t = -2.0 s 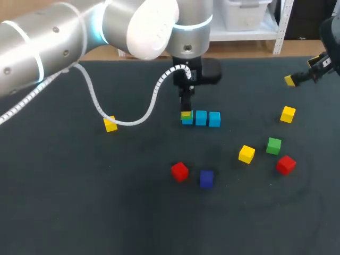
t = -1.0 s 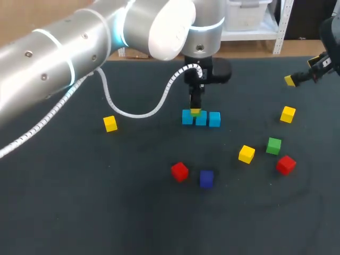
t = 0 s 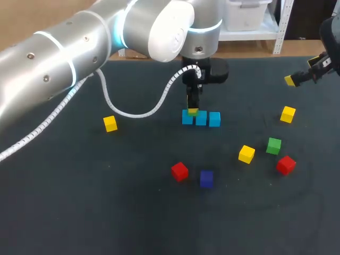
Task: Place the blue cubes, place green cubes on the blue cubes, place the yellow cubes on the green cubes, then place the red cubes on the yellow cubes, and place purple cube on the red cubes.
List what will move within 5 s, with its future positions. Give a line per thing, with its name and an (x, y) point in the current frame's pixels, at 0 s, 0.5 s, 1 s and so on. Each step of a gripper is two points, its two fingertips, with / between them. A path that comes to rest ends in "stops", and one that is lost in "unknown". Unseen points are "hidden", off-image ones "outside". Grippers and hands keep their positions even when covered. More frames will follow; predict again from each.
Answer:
robot's left gripper: (191, 103)/(192, 110) (191, 102)/(192, 113) (187, 86)/(192, 107) (171, 71)/(180, 92) (147, 67)/(161, 88) (125, 66)/(142, 87) (116, 67)/(135, 84) (104, 67)/(125, 82) stops

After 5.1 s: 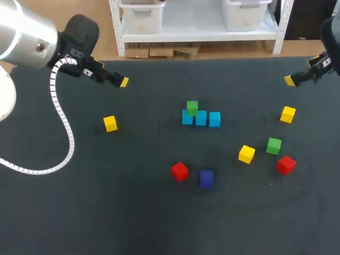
green cube: (274, 146) (274, 146) (274, 146) (274, 146) (274, 146) (274, 146) (274, 146) (273, 144) (265, 126) (246, 113) (229, 108)
robot's right gripper: (289, 81)/(311, 65) (286, 91)/(306, 73) (290, 118)/(303, 92) (284, 132)/(289, 104) (275, 148)/(275, 123) (275, 154)/(276, 130) (275, 156)/(277, 134) (275, 148)/(275, 140) (268, 130)/(266, 121) (248, 116)/(246, 108) (230, 110)/(228, 102)

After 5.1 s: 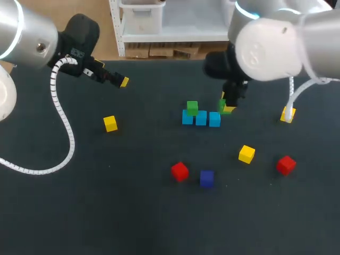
green cube: (225, 107) (213, 108) (212, 111) stops
robot's right gripper: (227, 110)/(225, 102) (214, 111)/(214, 104) (212, 116)/(212, 109) (212, 115)/(211, 108) (212, 115)/(211, 108) (212, 114)/(212, 107) (212, 115)/(211, 108) (212, 120)/(210, 105) (211, 116)/(210, 107) stops

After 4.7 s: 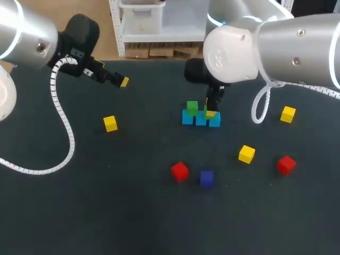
robot's left gripper: (102, 68)/(124, 82) (102, 68)/(124, 82) (102, 68)/(124, 82) (102, 68)/(124, 82) (102, 68)/(124, 82) (102, 68)/(124, 82) (102, 68)/(124, 82) (102, 68)/(124, 82) (102, 68)/(124, 82) (105, 69)/(127, 85) (140, 65)/(157, 89)
robot's right gripper: (210, 115)/(209, 108) (211, 114)/(211, 107) (211, 115)/(211, 105) (213, 109)/(216, 88) (228, 88)/(237, 68) (247, 74)/(263, 56) (265, 72)/(283, 55) (282, 71)/(302, 54) (279, 73)/(300, 56) stops

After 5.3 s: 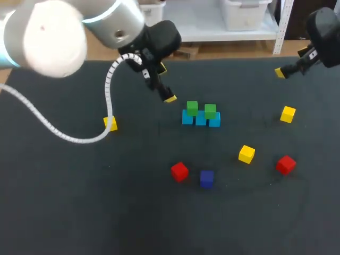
robot's left gripper: (162, 72)/(171, 98) (184, 83)/(183, 107) (191, 90)/(188, 113) (192, 95)/(190, 117) (192, 97)/(191, 117) (192, 101)/(190, 118) (192, 103)/(190, 116) (192, 102)/(190, 117) (191, 104)/(191, 114) (192, 105)/(191, 114) (192, 102)/(191, 118)

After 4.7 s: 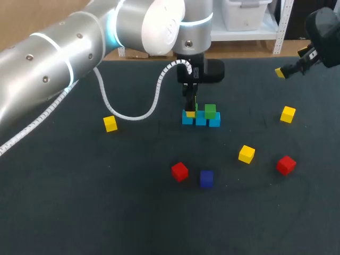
robot's left gripper: (192, 105)/(191, 115) (192, 102)/(191, 118) (192, 105)/(192, 114) (193, 106)/(193, 113) (193, 106)/(193, 113) (193, 105)/(193, 114) (190, 87)/(193, 106) (178, 74)/(183, 94) (149, 64)/(161, 85) (118, 61)/(135, 84) (104, 66)/(124, 90)

